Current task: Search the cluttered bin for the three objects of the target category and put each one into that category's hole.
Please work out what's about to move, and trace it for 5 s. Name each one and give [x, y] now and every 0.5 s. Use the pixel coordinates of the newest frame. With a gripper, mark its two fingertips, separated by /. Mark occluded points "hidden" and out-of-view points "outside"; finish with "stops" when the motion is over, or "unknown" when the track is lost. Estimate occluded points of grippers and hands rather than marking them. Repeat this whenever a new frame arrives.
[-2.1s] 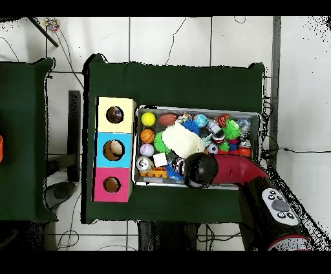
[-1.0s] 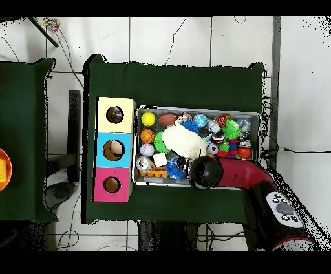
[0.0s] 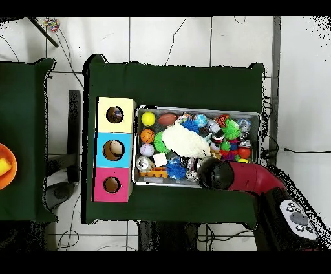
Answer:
cream cloth: [186, 141] [185, 141] [185, 140] [182, 140] [179, 138] [176, 138] [175, 138] hidden hidden [175, 138] [175, 138]
gripper: [201, 163]/[211, 164] [206, 163]/[206, 163] [205, 163]/[205, 163] [201, 163]/[201, 163] [191, 162]/[191, 162] [168, 159]/[168, 159] [151, 159]/[151, 159] [149, 141]/[149, 141] [141, 123]/[141, 123] [123, 111]/[123, 111] [118, 109]/[118, 109]

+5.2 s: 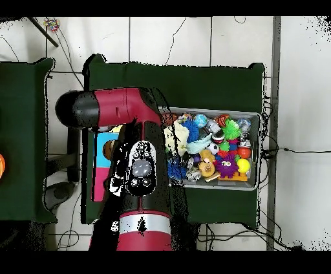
gripper: [121, 109]/[121, 109] [128, 110]/[128, 110] [128, 109]/[128, 109] [127, 115]/[127, 115] [120, 118]/[120, 118] [114, 123]/[114, 123] [115, 122]/[115, 122] [116, 121]/[116, 121] [113, 120]/[113, 120] [112, 119]/[112, 119] [106, 118]/[117, 120]

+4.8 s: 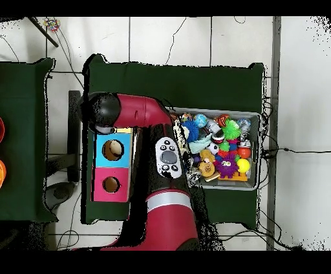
gripper: [111, 118]/[113, 119] [105, 118]/[116, 120] [104, 118]/[115, 121] [103, 122]/[114, 124] [100, 123]/[111, 126] [103, 108]/[114, 110] [114, 98]/[114, 98] [119, 98]/[119, 98] [125, 102]/[125, 102] [127, 103]/[127, 103] [128, 104]/[128, 104]

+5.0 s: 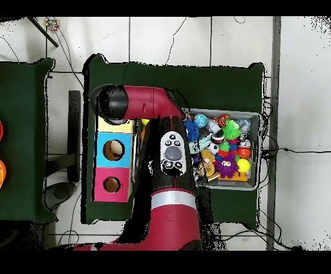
gripper: [128, 106]/[128, 106] [128, 107]/[128, 107] [127, 108]/[127, 108] [120, 115]/[120, 115] [117, 118]/[117, 118] [122, 117]/[122, 117] [123, 114]/[123, 114] [123, 115]/[123, 115] [123, 115]/[123, 115] [129, 109]/[129, 109] [133, 98]/[133, 98]

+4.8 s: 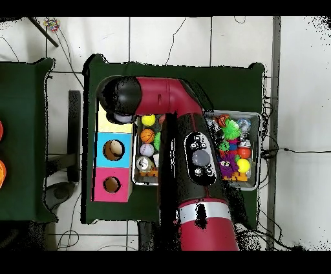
gripper: [131, 106]/[131, 106] [133, 96]/[133, 96] [137, 95]/[137, 95] [169, 93]/[169, 93] [211, 83]/[212, 84] [218, 78]/[229, 82] [201, 88]/[211, 92] [191, 102]/[201, 105] [191, 106]/[201, 108] [191, 108]/[201, 110] [186, 113]/[196, 114]

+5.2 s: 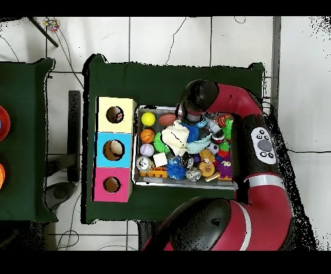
gripper: [181, 117]/[191, 119] [178, 120]/[187, 121] [181, 117]/[190, 117] [184, 117]/[189, 117] [186, 117]/[187, 118] [183, 111]/[185, 111] [161, 107]/[164, 106] [140, 108]/[142, 108] [134, 111]/[136, 111] [134, 118]/[136, 118] [133, 118]/[135, 118]

